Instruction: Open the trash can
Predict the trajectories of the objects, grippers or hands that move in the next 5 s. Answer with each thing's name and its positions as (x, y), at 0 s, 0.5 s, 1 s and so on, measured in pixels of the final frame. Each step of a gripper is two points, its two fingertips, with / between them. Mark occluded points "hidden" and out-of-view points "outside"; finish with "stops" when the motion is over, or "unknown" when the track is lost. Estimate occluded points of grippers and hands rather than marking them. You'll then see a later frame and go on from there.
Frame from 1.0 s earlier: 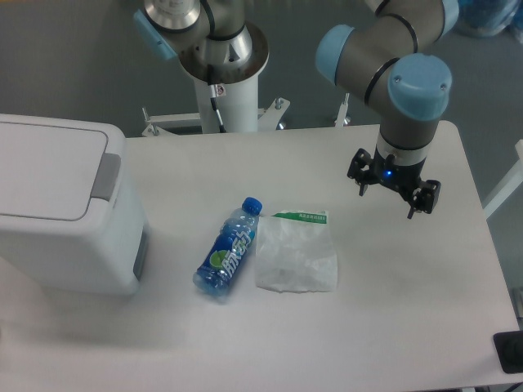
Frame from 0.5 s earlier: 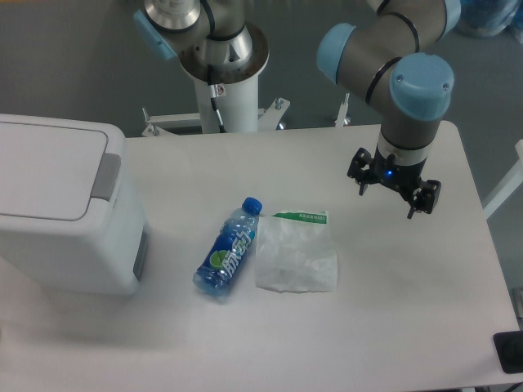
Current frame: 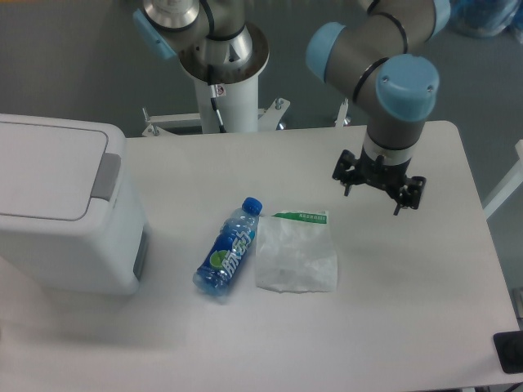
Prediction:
gripper: (398, 208)/(353, 190) (361, 204)/(315, 188) (312, 187)/(263, 168) (265, 194)/(213, 174) (204, 197)/(148, 178) (195, 197)/(139, 178) (177, 198)/(121, 179) (169, 197)/(113, 177) stops

